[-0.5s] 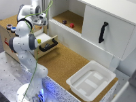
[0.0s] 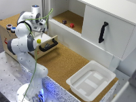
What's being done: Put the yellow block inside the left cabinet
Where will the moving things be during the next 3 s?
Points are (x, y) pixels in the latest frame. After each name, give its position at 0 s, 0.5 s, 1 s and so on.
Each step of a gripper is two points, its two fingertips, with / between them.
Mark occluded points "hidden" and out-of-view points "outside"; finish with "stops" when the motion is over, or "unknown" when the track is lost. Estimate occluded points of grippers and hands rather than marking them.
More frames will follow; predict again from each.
yellow block: (39, 41) (39, 41) (38, 41) (39, 41) (43, 33) (47, 25) (49, 21)
gripper: (42, 34)/(35, 32) (41, 38)/(34, 37) (42, 39)/(35, 37) (40, 39)/(37, 38) (42, 34)/(40, 33) (46, 23)/(44, 23) (53, 18)/(51, 18)

